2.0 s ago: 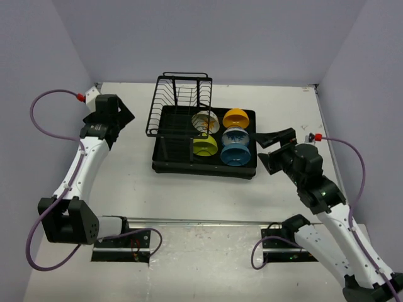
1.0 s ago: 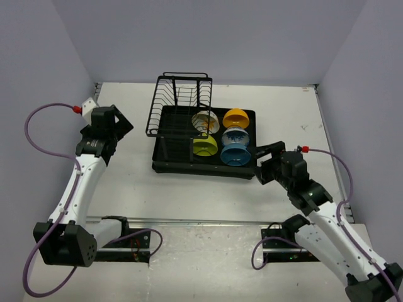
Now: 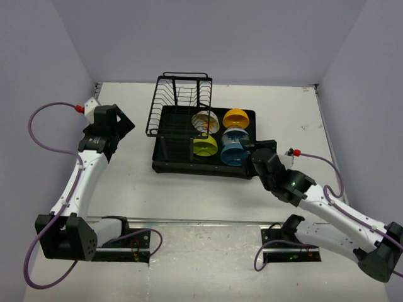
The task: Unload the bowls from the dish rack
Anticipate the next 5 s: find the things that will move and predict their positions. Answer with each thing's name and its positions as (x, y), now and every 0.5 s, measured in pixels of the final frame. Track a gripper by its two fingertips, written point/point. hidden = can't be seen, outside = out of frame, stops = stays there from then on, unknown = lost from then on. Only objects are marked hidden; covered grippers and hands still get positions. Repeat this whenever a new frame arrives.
plain blue bowl: (236, 155) (236, 155) (236, 155) (236, 155) (236, 155) (236, 155) (236, 155) (235, 151) (233, 146) (234, 143) (266, 151)
robot's left gripper: (109, 138)/(127, 123) (110, 138)/(127, 123) (114, 138)/(131, 123) (114, 138)/(131, 123) (113, 138)/(131, 123) (112, 138)/(130, 123) (112, 139)/(130, 124) (115, 142)/(132, 128) (115, 141)/(132, 127) (116, 141)/(133, 127) (116, 143)/(134, 130)
robot's right gripper: (241, 141)/(242, 157) (234, 150)/(238, 165) (235, 149)/(239, 163) (238, 138)/(239, 152) (235, 139)/(236, 149) (233, 143)/(233, 144) (234, 144)/(234, 144) (233, 144)/(233, 144) (227, 138)/(227, 138) (228, 133)/(228, 133) (256, 109)/(257, 109)

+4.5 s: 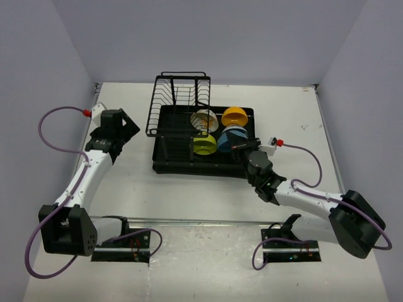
plain blue bowl: (231, 142) (264, 150) (296, 158) (313, 157) (312, 157) (311, 158) (311, 158) hidden (311, 158) stops
robot's left gripper: (116, 141)/(133, 127) (116, 143)/(134, 130) (116, 144)/(134, 131) (115, 144)/(134, 131) (115, 145)/(133, 133) (114, 146)/(133, 134) (115, 146)/(133, 134) (116, 150)/(134, 138) (117, 150)/(135, 136) stops
robot's right gripper: (227, 133)/(228, 133) (250, 110)/(251, 110) (299, 142)/(300, 143) (304, 148)/(304, 149) (300, 152)/(301, 153) (299, 152)/(301, 153) (296, 150)/(303, 154) (257, 99)/(264, 106) (222, 126)/(225, 135) (230, 127)/(232, 136) (239, 127)/(241, 136)

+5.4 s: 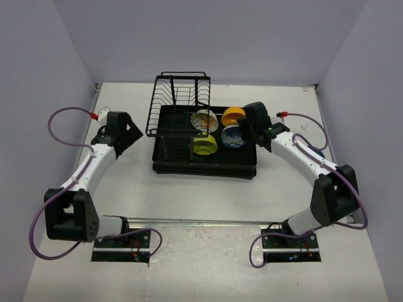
blue-and-white patterned bowl: (234, 137) (234, 135) (234, 136) (234, 136) (235, 137) (235, 138) (234, 136) (244, 130) (257, 125) (278, 122) (299, 135)
robot's left gripper: (119, 148)/(136, 135) (116, 148)/(134, 135) (115, 148)/(133, 135) (114, 148)/(132, 135) (114, 148)/(131, 134) (114, 151)/(131, 137) (114, 151)/(131, 137) (115, 156)/(132, 142) (115, 156)/(132, 142) (115, 155)/(133, 142) (116, 151)/(134, 139)
robot's right gripper: (238, 121)/(240, 129) (235, 124)/(236, 127) (232, 125)/(232, 126) (232, 127)/(232, 127) (232, 129)/(232, 130) (233, 129)/(233, 130) (229, 126)/(230, 126) (228, 124)/(228, 124) (232, 121)/(232, 121) (271, 112)/(272, 112) (298, 140)/(298, 140)

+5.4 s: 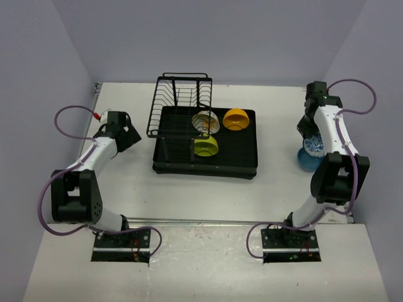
blue-and-white patterned bowl: (315, 145) (312, 153) stops
robot's right gripper: (306, 137)/(307, 137) (303, 149)/(304, 149) (300, 148)/(301, 149) (298, 131)/(306, 135) (230, 97)/(234, 104) (228, 111)/(229, 118) (234, 110)/(234, 118) (239, 112)/(239, 120) (237, 109)/(237, 115) (235, 110)/(235, 110) (234, 111)/(234, 111)

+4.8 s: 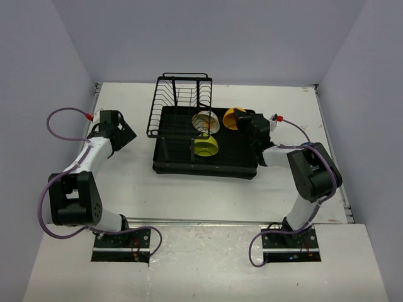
orange bowl: (236, 118) (231, 115) (232, 115) (244, 102) (295, 110) (316, 141) (315, 145) (313, 151) stops
robot's right gripper: (235, 111)/(235, 111) (231, 111)/(231, 111) (230, 112)/(230, 112) (240, 98)/(240, 98) (303, 105)/(303, 105) (308, 130)/(308, 130) (304, 142)/(305, 142) (301, 147)/(302, 147) (297, 144)/(304, 147) (258, 102)/(261, 109) (221, 106)/(220, 112)

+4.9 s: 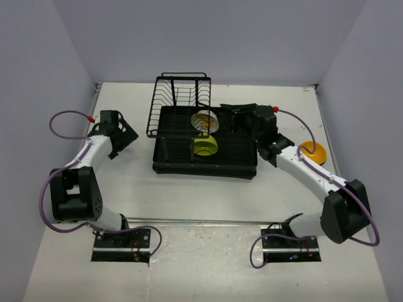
white bowl with orange flowers: (205, 122) (205, 122) (205, 122) (205, 122) (205, 122) (204, 122) (204, 122) (204, 122) (206, 119) (213, 112) (227, 100)
robot's right gripper: (222, 105)/(222, 112) (212, 116)/(212, 122) (211, 119)/(211, 125) (209, 113)/(208, 120) (207, 109)/(207, 116) (207, 111)/(207, 115) (206, 112)/(206, 112) (207, 114)/(207, 114) (209, 113)/(209, 113) (218, 105)/(218, 105) (243, 87)/(243, 87)

